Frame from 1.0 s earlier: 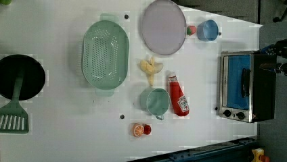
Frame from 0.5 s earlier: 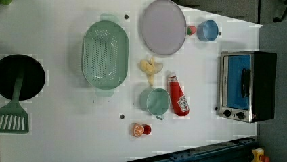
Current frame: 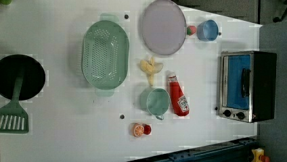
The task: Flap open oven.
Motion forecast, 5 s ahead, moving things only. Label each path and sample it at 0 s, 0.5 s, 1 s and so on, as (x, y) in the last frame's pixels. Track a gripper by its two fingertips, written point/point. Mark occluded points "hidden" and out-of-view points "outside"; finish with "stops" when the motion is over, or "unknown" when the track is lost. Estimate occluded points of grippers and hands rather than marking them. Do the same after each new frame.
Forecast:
blue toaster oven door with black handle: (237, 82) (237, 82) (237, 82) (237, 82) (237, 82) (237, 82) (237, 82) (236, 82) (236, 82) (230, 82) (219, 81)
robot gripper: outside (265, 104)/(266, 102) (265, 100)/(266, 99) (264, 92)/(266, 91) (257, 88)/(259, 88) (247, 86)/(250, 86) (241, 85)/(245, 85) (239, 84)/(242, 84) (236, 83)/(239, 83) (223, 81)/(226, 81) (205, 82)/(208, 82)

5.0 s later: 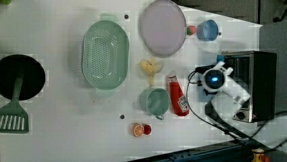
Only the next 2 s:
blue toaster oven door with black handle: (219, 81) (216, 81) (214, 81) stops
robot gripper: (205, 82)/(208, 82) (201, 82)/(205, 82) (198, 81)/(202, 82) (202, 74)/(208, 76) (220, 63)/(223, 67)

